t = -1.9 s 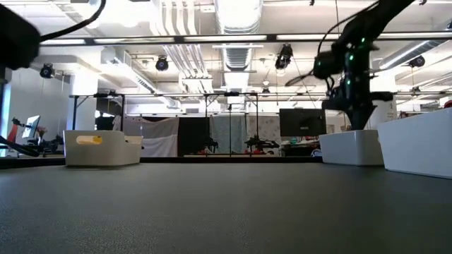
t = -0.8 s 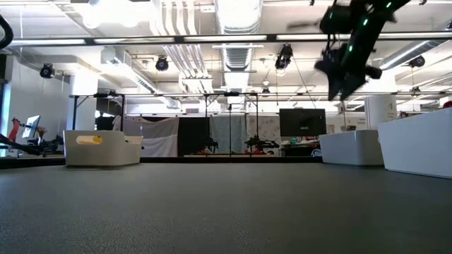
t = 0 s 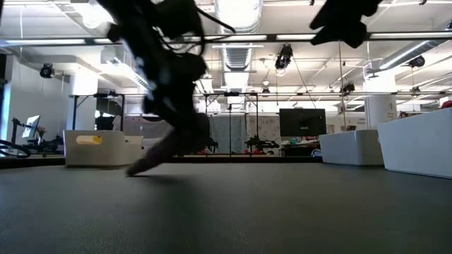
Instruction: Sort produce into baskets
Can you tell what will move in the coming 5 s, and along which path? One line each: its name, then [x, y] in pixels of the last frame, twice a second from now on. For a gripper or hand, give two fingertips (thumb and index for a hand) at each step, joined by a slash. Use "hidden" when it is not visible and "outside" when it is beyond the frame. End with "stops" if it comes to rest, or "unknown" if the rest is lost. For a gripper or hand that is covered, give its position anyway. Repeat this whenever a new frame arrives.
purple sweet potato: [167, 149] [232, 157] [230, 159] [232, 159] [232, 159] [239, 148] [302, 126] [340, 113] hidden hidden hidden
left gripper: [186, 147]/[198, 140] [246, 155]/[256, 150] [227, 138]/[242, 133] [157, 109]/[167, 91] [108, 119]/[115, 96] [76, 126]/[81, 124] [77, 126]/[81, 123] [88, 116]/[91, 113] [98, 80]/[102, 76] [91, 49]/[95, 45] [93, 48]/[96, 44]
right gripper: [309, 28]/[311, 43] [342, 73]/[347, 75] [329, 107]/[334, 109] [241, 123]/[251, 126] [240, 171]/[248, 167] [247, 156]/[254, 152] [309, 132]/[316, 129] [350, 129]/[359, 127] [352, 144]/[365, 143] [347, 140]/[361, 138] outside

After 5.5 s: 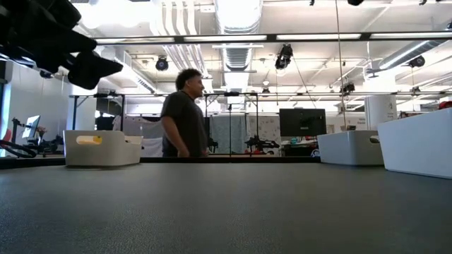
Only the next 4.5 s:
left gripper: [95, 47]/[97, 42] [86, 36]/[89, 32] [74, 30]/[76, 26] [63, 30]/[66, 26] [66, 35]/[68, 31] [69, 41]/[71, 37] [70, 45]/[72, 41] stops
right gripper: outside [361, 1]/[364, 2] outside outside [387, 18]/[388, 23] [379, 34]/[380, 38] [374, 44]/[375, 48] stops
human hand on the left: [189, 158]/[186, 162] [183, 155]/[180, 159] [179, 153]/[177, 157] outside outside [162, 157]/[160, 161] outside outside outside [216, 157]/[214, 162]
human hand on the right: outside [204, 155]/[206, 159] [197, 154]/[199, 158] [177, 154]/[179, 159] outside outside outside outside outside outside

